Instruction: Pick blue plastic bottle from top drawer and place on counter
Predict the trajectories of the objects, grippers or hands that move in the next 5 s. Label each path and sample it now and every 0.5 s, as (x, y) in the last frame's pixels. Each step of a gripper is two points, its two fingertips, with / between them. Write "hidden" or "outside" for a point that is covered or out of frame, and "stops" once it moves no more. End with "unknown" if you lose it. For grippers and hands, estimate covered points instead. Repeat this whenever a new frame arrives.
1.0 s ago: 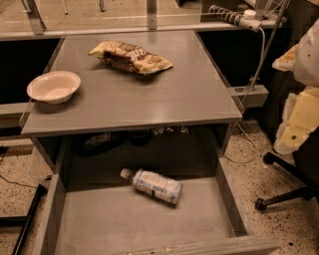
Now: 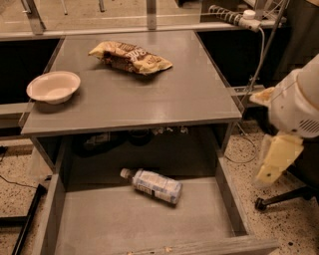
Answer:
robot gripper with yellow fingers: (251, 98)/(260, 184) (234, 117)/(245, 200) (235, 117)/(245, 200) (217, 129)/(224, 208) (198, 143)/(202, 215) (187, 154)/(189, 221) (177, 160)/(176, 223) (172, 159)/(166, 218) (168, 162)/(159, 218) (165, 168)/(157, 211) (163, 171)/(157, 205)

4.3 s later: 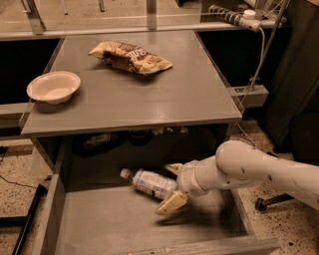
clear plastic bottle with blue label: (153, 185) (152, 185) (152, 186) (153, 185) (158, 176) (164, 158) (168, 121) (173, 87) (179, 76) (184, 76) (187, 81)
robot gripper with yellow fingers: (165, 167)/(157, 213) (164, 170)/(157, 207) (162, 174)/(157, 202) (163, 175)/(159, 198) (169, 164)/(166, 190) (176, 143)/(174, 173) (181, 102)/(178, 135) (187, 72)/(181, 100) (192, 63)/(184, 87) (197, 66)/(185, 87) (198, 72)/(187, 90)

